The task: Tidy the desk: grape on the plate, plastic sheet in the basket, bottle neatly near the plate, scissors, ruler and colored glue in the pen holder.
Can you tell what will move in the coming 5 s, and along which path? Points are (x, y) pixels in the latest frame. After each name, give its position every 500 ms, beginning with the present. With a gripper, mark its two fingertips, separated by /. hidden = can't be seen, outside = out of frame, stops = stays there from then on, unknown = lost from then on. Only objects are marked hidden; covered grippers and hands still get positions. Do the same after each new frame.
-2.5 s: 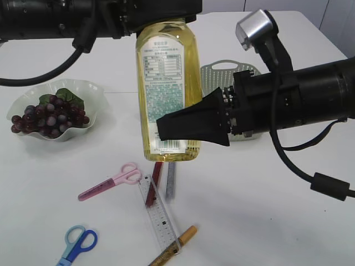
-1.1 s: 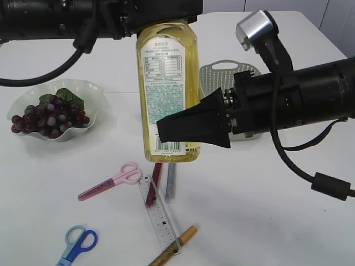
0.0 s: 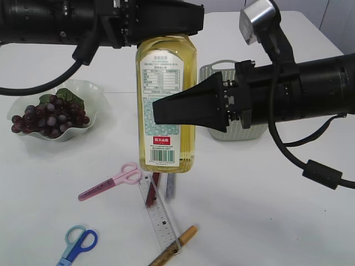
bottle of yellow tea: (166, 86) (166, 88) (163, 89) (153, 92) (137, 95) (127, 101) (115, 111) (101, 120) (60, 124) (7, 120) (1, 89)
robot's left gripper: (195, 20)/(198, 13) (195, 22)/(198, 15) (193, 17)/(196, 9) (187, 26)/(189, 20) (168, 36)/(171, 30) (161, 48)/(165, 43) (159, 53)/(164, 48) (133, 77)/(141, 75) (88, 93)/(99, 91) (23, 90)/(40, 91) outside/(1, 68)
robot's right gripper: (156, 113)/(170, 112) (157, 123)/(171, 119) (158, 126)/(170, 124) (158, 128)/(171, 126) (162, 142)/(174, 136) (180, 170)/(191, 160) (236, 188)/(258, 180) (279, 188)/(305, 181) (285, 175)/(312, 168) (297, 163)/(326, 156) (298, 164)/(327, 157)

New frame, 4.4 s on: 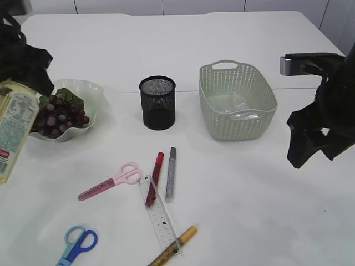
bottle of yellow tea: (9, 123) (1, 93) (1, 84) (2, 110) (6, 117) (6, 115) (12, 121) (17, 133) (20, 137) (21, 135) (22, 134)
robot's left gripper: (32, 89)/(48, 90) outside/(2, 73) outside/(5, 32) outside outside/(2, 63) outside outside/(4, 68) (0, 87)/(16, 86) (7, 99)/(22, 99) (9, 95)/(25, 95) (9, 94)/(25, 94)
robot's right gripper: (296, 163)/(325, 156) (298, 164)/(327, 157) (297, 163)/(326, 156) (297, 160)/(326, 153) (295, 150)/(324, 142) (277, 109)/(305, 102) (276, 106)/(304, 99) (270, 99)/(298, 92) (268, 92)/(296, 85) (268, 90)/(295, 83) (266, 86)/(294, 78)

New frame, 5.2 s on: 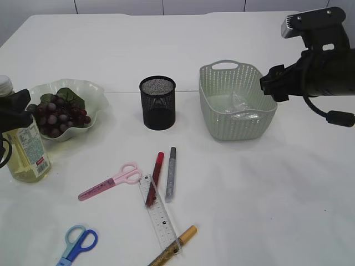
robot's left gripper: (9, 94)/(26, 94) (11, 94)/(29, 94) (10, 97)/(30, 97) (4, 86)/(26, 87) outside/(9, 60) outside outside outside outside outside outside
robot's right gripper: (266, 84)/(293, 76) (266, 84)/(293, 76) (266, 84)/(293, 76) (266, 83)/(293, 76) (267, 86)/(295, 78) (274, 88)/(302, 81) (277, 108)/(306, 104) (280, 130)/(310, 128) (266, 163)/(298, 165) (200, 173)/(233, 172) (204, 167)/(237, 164)

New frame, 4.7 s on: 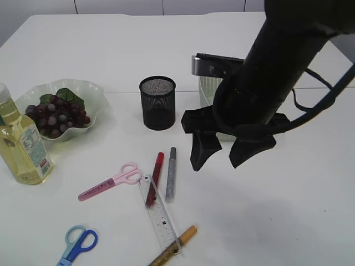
blue scissors: (75, 248) (75, 248) (75, 248) (75, 248) (75, 248) (75, 248) (75, 248) (75, 248) (75, 248) (77, 248) (81, 251)
robot's left gripper: outside outside (5, 182)/(27, 186) (42, 241)/(64, 250) (49, 247)/(71, 254) (51, 255)/(72, 263) (54, 254)/(75, 261) (54, 255)/(75, 262) (58, 254)/(78, 261) (60, 254)/(80, 261) (62, 260)/outside
robot's right gripper: (196, 164)/(229, 162) (205, 169)/(238, 165) (210, 176)/(244, 171) (215, 177)/(249, 172) (218, 177)/(252, 170) (217, 172)/(249, 165) (212, 159)/(244, 153) stops

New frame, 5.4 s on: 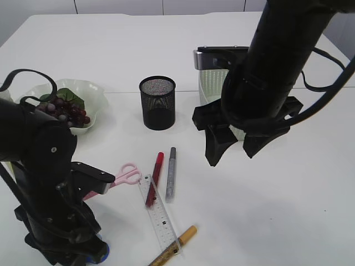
blue scissors: (85, 254) (84, 254) (84, 254) (84, 254) (84, 254) (88, 250) (93, 245) (95, 223) (96, 201) (111, 159) (118, 84)
robot's left gripper: (59, 261)/outside (59, 261)/outside (60, 263)/outside (63, 262)/outside (65, 263)/outside (73, 263)/outside (81, 263)/outside (81, 257)/(88, 261) (84, 226)/(92, 229) (104, 169)/(111, 171) (107, 79)/(114, 81)
robot's right gripper: (212, 160)/(244, 153) (212, 160)/(244, 153) (212, 159)/(244, 153) (212, 159)/(244, 153) (212, 159)/(244, 152) (203, 133)/(235, 128) (210, 133)/(241, 126) stops

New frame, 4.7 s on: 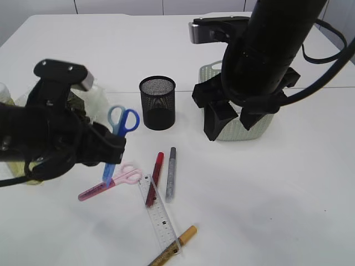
blue scissors: (118, 141) (118, 55) (133, 54) (149, 52) (157, 58) (157, 64) (157, 69) (160, 100) stops
robot's left gripper: (113, 141)/(120, 143) (118, 57)/(125, 59) (153, 39)/(160, 40) (153, 47)/(159, 47) (156, 63)/(162, 64) (156, 66)/(161, 67) (155, 71)/(161, 72) (153, 73)/(162, 74) (148, 70)/(158, 71) (125, 80)/(136, 82) (102, 133)/(112, 137)
robot's right gripper: (211, 134)/(241, 125) (211, 134)/(241, 125) (215, 134)/(244, 123) (219, 133)/(247, 121) (222, 132)/(251, 119) (223, 132)/(251, 119) (223, 132)/(251, 119) (223, 132)/(251, 119) (223, 132)/(251, 119) (222, 132)/(251, 120) (220, 133)/(248, 121)

